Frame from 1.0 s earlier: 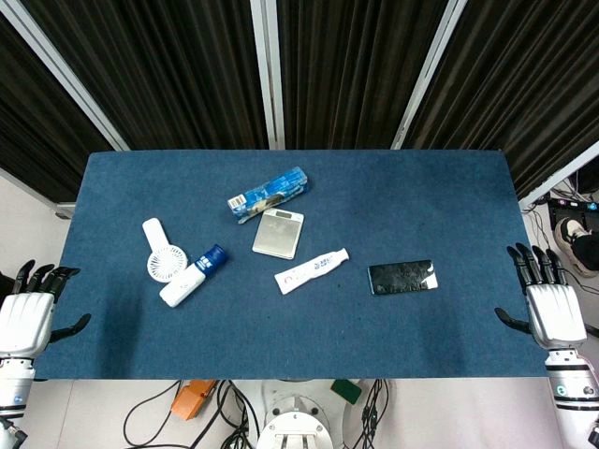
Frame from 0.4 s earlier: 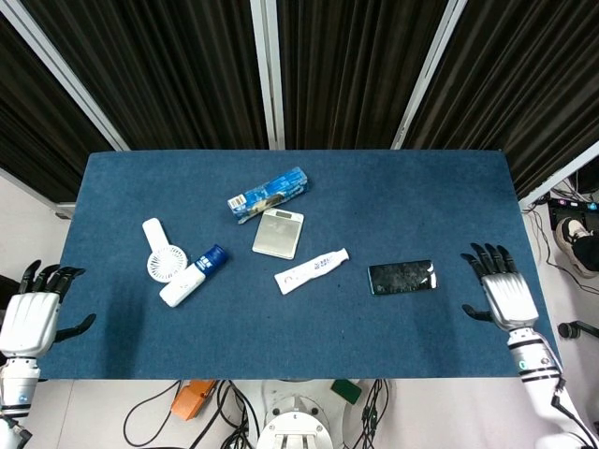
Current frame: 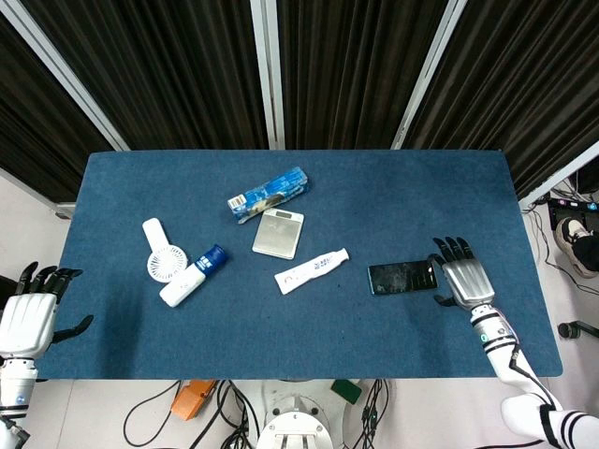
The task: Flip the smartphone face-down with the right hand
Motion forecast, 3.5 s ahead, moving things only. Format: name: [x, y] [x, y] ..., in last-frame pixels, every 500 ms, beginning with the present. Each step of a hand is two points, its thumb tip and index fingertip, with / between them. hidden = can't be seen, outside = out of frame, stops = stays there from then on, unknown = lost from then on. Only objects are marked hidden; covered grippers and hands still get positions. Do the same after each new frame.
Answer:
teal smartphone with black screen: [402, 277] [402, 277] [401, 277] [399, 272] [398, 262] [396, 255] stops
right robot hand: [434, 297]/[429, 258] [413, 295]/[404, 260] [409, 292]/[400, 259] [409, 283]/[398, 258] [404, 269]/[395, 250] [406, 255]/[395, 234] [437, 258]/[432, 222] [478, 279]/[481, 222]

